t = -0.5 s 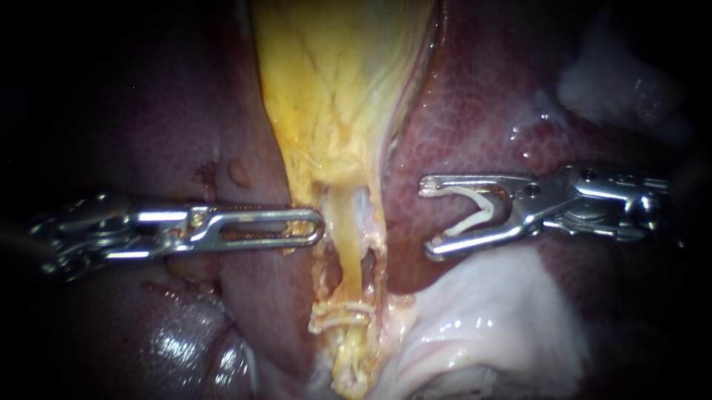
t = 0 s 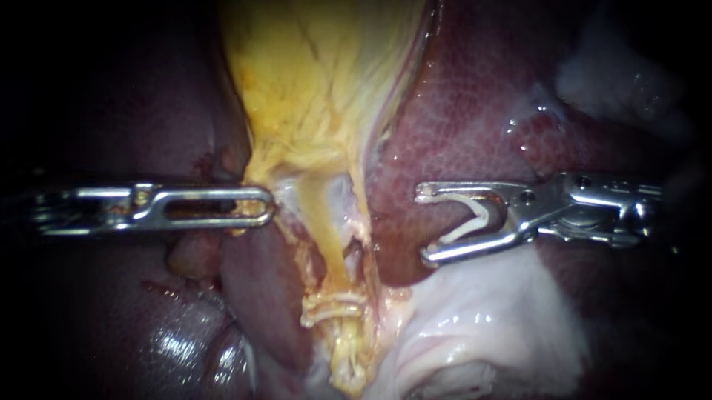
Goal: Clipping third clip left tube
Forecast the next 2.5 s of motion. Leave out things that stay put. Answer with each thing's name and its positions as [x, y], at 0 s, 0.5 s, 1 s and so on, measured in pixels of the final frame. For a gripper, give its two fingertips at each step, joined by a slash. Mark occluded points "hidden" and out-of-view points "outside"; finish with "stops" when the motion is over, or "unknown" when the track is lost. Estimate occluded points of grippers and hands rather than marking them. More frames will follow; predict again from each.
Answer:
white surgical clip: [459, 221] [383, 271] [346, 279] [324, 292] [313, 274] [306, 273]
left gripper: [274, 206]/[270, 212] [245, 190]/[243, 197] [245, 192]/[243, 199] [246, 192]/[244, 199] stops
right gripper: [417, 192]/[423, 257] [345, 248]/[349, 310] [319, 257]/[313, 314] [283, 272]/[294, 331] [273, 254]/[280, 306] [268, 268]/[268, 281]

